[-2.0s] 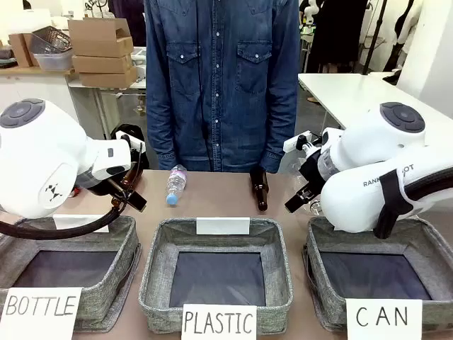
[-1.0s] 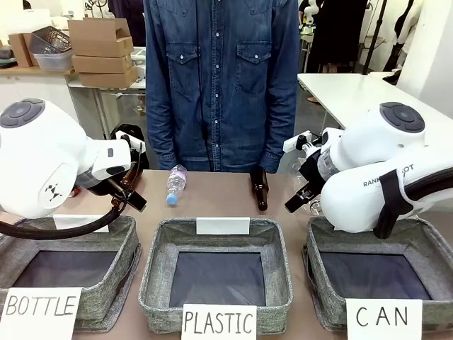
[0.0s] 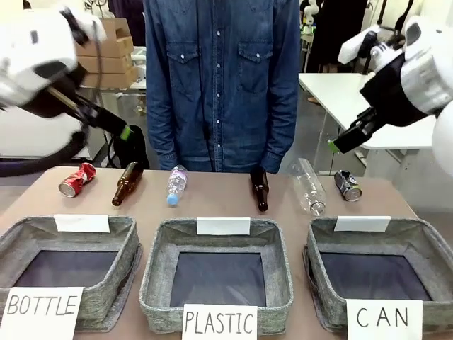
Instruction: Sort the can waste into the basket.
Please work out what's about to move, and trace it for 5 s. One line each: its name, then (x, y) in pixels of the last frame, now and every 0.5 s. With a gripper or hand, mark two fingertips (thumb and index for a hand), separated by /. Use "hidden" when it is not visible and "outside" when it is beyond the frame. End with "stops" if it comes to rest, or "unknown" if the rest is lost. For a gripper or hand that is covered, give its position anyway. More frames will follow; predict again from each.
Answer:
dark brown glass bottle: (259, 186) (259, 186) (259, 186) (259, 186) (259, 186) (246, 163) (216, 73) (221, 54) (214, 52) (162, 69) (67, 212)
hand on the left: outside outside outside outside outside outside outside (198, 134)/(197, 146) (219, 37)/(221, 58) (170, 56)/(163, 66) (87, 214)/(57, 229)
hand on the right: outside outside outside (242, 137)/(239, 148) (246, 166)/(250, 172) (238, 155)/(249, 165) (223, 62)/(221, 74) (231, 49)/(224, 62) (232, 69)/(223, 96) (245, 148)/(240, 155) (261, 173)/(267, 176)
robot's left gripper: (124, 134)/(90, 116) (130, 159)/(104, 145) (27, 135)/(35, 158) outside/(17, 137) outside/(15, 139) stops
robot's right gripper: (358, 122)/(330, 145) (355, 127)/(327, 140) (390, 137)/(386, 111) outside (445, 144)/outside (438, 157)/(426, 124) outside/(429, 154) (452, 168)/(415, 155) (391, 165)/(362, 159) (367, 180)/(341, 176) (363, 185)/(338, 182)

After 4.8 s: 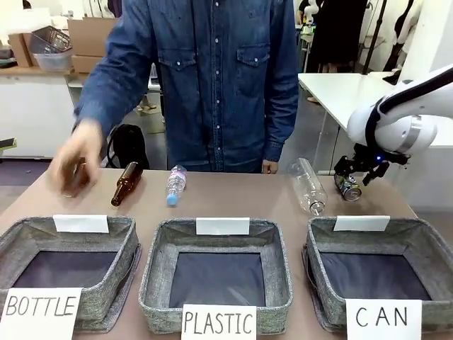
black can: (348, 185) (348, 185) (349, 185) (351, 185) (361, 174) (381, 171) (405, 192) (398, 211) (386, 226) (380, 246) (373, 266)
dark brown glass bottle: (74, 176) (56, 266) (50, 265) stops
small plastic bottle with blue cap: (176, 185) (176, 185) (176, 185) (176, 185) (176, 185) (176, 185) (176, 185) (175, 185) (175, 185) (187, 119) (199, 77)
hand on the left: (93, 180)/(65, 192) (76, 265)/(45, 285) (96, 200)/(67, 218) (146, 180)/(135, 192) (162, 171)/(158, 181) (161, 171)/(157, 181) (170, 171)/(165, 182) (179, 177)/(172, 185) (186, 180)/(173, 188) (183, 115)/(180, 122) (184, 78)/(192, 83)
hand on the right: (264, 173)/(270, 176) (258, 172)/(264, 175) (258, 173)/(264, 176) (248, 172)/(255, 176) (243, 172)/(251, 176) (244, 172)/(251, 176) (248, 173)/(255, 177) (252, 172)/(258, 178) (256, 172)/(261, 179) stops
robot's right gripper: (364, 184)/(339, 182) (363, 185)/(338, 183) (359, 187)/(341, 186) (355, 189)/(344, 188) (357, 186)/(346, 185) (400, 162)/(387, 161) (422, 187)/(412, 189) (376, 230)/(380, 240) (385, 225)/(394, 236) (383, 220)/(398, 238) (378, 217)/(398, 241)

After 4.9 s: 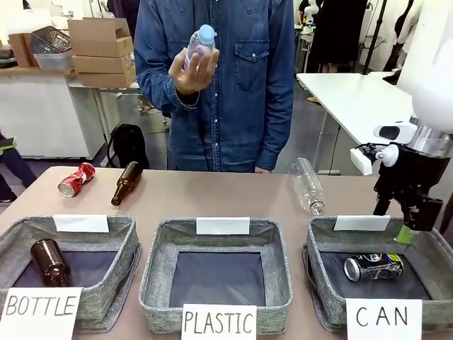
amber glass bottle: (127, 182) (127, 182) (127, 182) (127, 182) (127, 182) (127, 182) (127, 182) (127, 182) (127, 182) (135, 176) (163, 123)
small plastic bottle with blue cap: (199, 52) (201, 177) (201, 262) (199, 276) stops
hand on the left: (179, 54)/(191, 56) (202, 172)/(197, 189) (220, 245)/(208, 272) (218, 209)/(212, 232) (193, 142)/(192, 151) (168, 170)/(164, 181) (173, 169)/(169, 181) (175, 171)/(170, 182) (152, 180)/(140, 186) (146, 176)/(127, 183) (165, 116)/(157, 128)
robot's left gripper: outside/(15, 140) outside/(15, 140) outside/(15, 140) outside/(14, 140) outside/(14, 140) outside/(14, 140) outside/(15, 140) (45, 108)/(30, 130) (34, 138)/outside (40, 153)/(8, 156) outside
robot's right gripper: (379, 216)/(400, 240) (373, 204)/(381, 208) (402, 158)/(413, 121) (366, 116)/(380, 73) (367, 120)/(381, 76) stops

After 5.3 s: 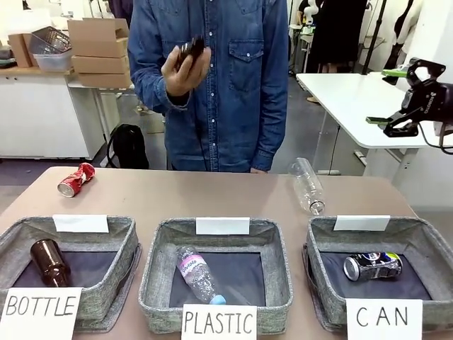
amber glass bottle: (189, 57) (167, 76) (95, 212) (89, 258) stops
large clear plastic bottle: (307, 186) (307, 186) (307, 186) (307, 186) (307, 186) (307, 186) (306, 185) (304, 185) (302, 184) (300, 184) (247, 101)
hand on the left: (176, 48)/(189, 57) (166, 62)/(173, 72) (110, 196)/(96, 216) (120, 213)/(120, 233) (151, 152)/(148, 164) (166, 153)/(162, 163) (169, 170)/(165, 181) (172, 170)/(168, 181) (175, 170)/(170, 181) (177, 170)/(173, 181) (179, 170)/(175, 181)
hand on the right: (251, 173)/(257, 180) (253, 174)/(258, 181) (254, 173)/(260, 178) (253, 172)/(260, 175) (250, 172)/(256, 177) (246, 172)/(253, 176) (250, 172)/(261, 175) (260, 172)/(275, 176) (270, 172)/(289, 177) (279, 171)/(304, 178) (255, 101)/(260, 110)
robot's left gripper: outside outside outside outside outside outside (26, 123)/outside (26, 123)/outside (33, 124)/(4, 123) (54, 152)/(33, 150) (71, 166)/(54, 163)

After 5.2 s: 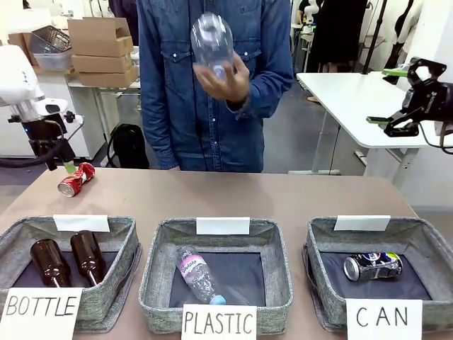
crushed red can: (76, 180) (76, 180) (76, 180) (76, 180) (71, 172) (59, 162) (42, 165) (26, 167) (63, 152) (178, 110) (285, 141)
small plastic bottle with blue cap: (199, 276) (199, 276) (199, 276) (198, 276) (190, 273) (178, 270) stops
large clear plastic bottle: (213, 47) (209, 36) (215, 141) (222, 265) (224, 273) (227, 271) stops
hand on the left: (179, 170)/(175, 181) (179, 170)/(175, 181) (178, 170)/(173, 181) (176, 169)/(171, 180) (175, 169)/(171, 180) (173, 169)/(169, 180) (170, 169)/(166, 180) (166, 169)/(163, 180) (167, 169)/(163, 181) (174, 171)/(170, 182) (176, 173)/(172, 183)
hand on the right: (236, 55)/(226, 65) (230, 44)/(218, 56) (225, 135)/(226, 158) (219, 244)/(241, 264) (220, 242)/(232, 259) (228, 217)/(230, 230) (236, 199)/(239, 208) (243, 181)/(248, 185) (250, 172)/(256, 173) (256, 174)/(262, 176) (258, 174)/(264, 178)
robot's left gripper: (72, 173)/(55, 170) (81, 182)/(66, 181) (81, 186)/(72, 184) (80, 187)/(73, 185) (79, 185)/(72, 183) (52, 150)/(46, 151) (12, 183)/(19, 179) (14, 183)/(20, 179) (23, 174)/(30, 171) (172, 124)/(172, 120) (278, 154)/(279, 147)
robot's right gripper: (369, 118)/(383, 75) (369, 118)/(383, 75) (369, 118)/(383, 75) (369, 118)/(383, 75) (369, 118)/(383, 75) (369, 118)/(383, 75) (369, 118)/(383, 75) (369, 118)/(383, 75) (369, 118)/(383, 75) outside outside

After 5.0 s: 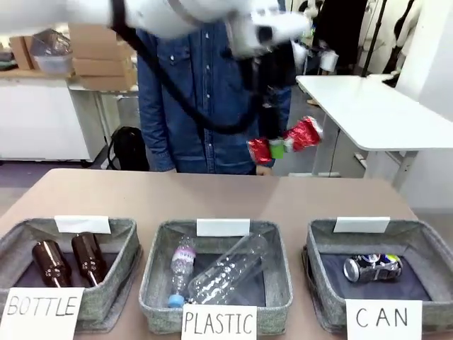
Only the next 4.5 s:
crushed red can: (285, 141) (318, 159) (375, 197) (390, 219) (393, 236) (396, 253) (398, 269) (401, 286) stops
robot's left gripper: (278, 154)/(279, 147) (319, 185)/(318, 176) (358, 202)/(354, 190) (389, 256)/(383, 237) (374, 252)/(368, 227) (376, 253)/(367, 217) (350, 219)/(332, 197) (348, 215)/(330, 195) (349, 210)/(329, 192) (348, 203)/(330, 193)
robot's right gripper: outside outside outside outside outside outside outside (438, 123)/(446, 71) outside outside

